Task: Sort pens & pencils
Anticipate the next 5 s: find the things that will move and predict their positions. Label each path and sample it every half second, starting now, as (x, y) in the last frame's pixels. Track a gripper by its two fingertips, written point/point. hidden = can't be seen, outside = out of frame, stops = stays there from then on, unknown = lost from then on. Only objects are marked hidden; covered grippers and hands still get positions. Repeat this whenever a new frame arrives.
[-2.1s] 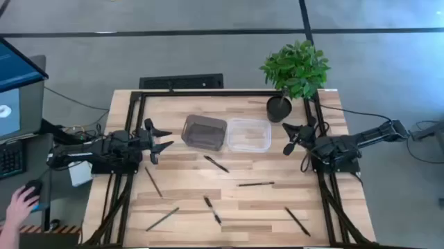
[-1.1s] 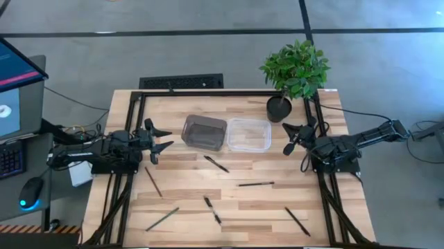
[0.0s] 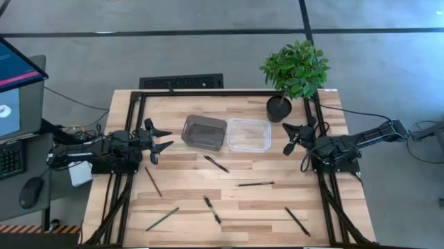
robot's right gripper: (282, 125)/(283, 123) (282, 125)/(283, 123) (281, 125)/(283, 123) (277, 130)/(279, 128) (274, 136)/(279, 127) (272, 134)/(277, 122) (266, 163)/(267, 150) (273, 184)/(273, 172) (274, 187)/(274, 175) stops

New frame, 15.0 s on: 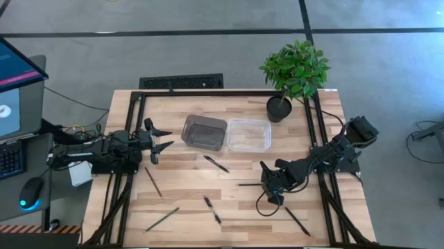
dark pencil: (256, 184) (255, 180) (255, 179) (255, 178) (255, 178) (255, 177) (253, 174) (251, 162) (250, 146) (251, 135) (250, 135)
robot's right gripper: (273, 188)/(274, 183) (273, 187)/(274, 184) (274, 187)/(274, 184) (273, 186)/(273, 183) (271, 185)/(272, 183) (271, 185)/(272, 182) (269, 184)/(270, 181) (270, 171)/(271, 168) (269, 148)/(270, 146) (267, 142)/(268, 140) (266, 142)/(267, 139)

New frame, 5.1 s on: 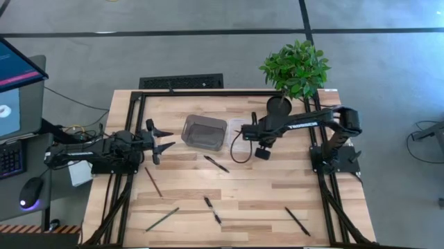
robot's right gripper: (266, 142)/(267, 140) (266, 143)/(267, 141) (266, 144)/(267, 140) (255, 142)/(257, 136) (235, 158)/(237, 152) (229, 163)/(232, 157) (226, 171)/(227, 165) (223, 170)/(226, 162) (222, 170)/(225, 163) (225, 173)/(228, 165) (228, 176)/(231, 169)

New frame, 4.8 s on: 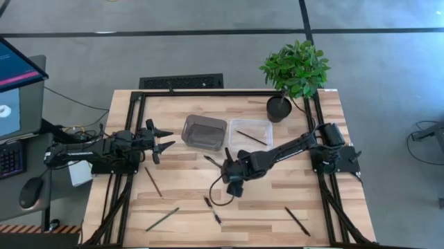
robot's right gripper: (232, 178)/(234, 171) (226, 175)/(229, 167) (225, 177)/(229, 167) (223, 175)/(228, 165) (223, 173)/(228, 164) (225, 172)/(227, 167) (226, 172)/(227, 169) (225, 171)/(226, 169) (220, 169)/(220, 167) (212, 145)/(213, 142) (214, 130)/(215, 128)

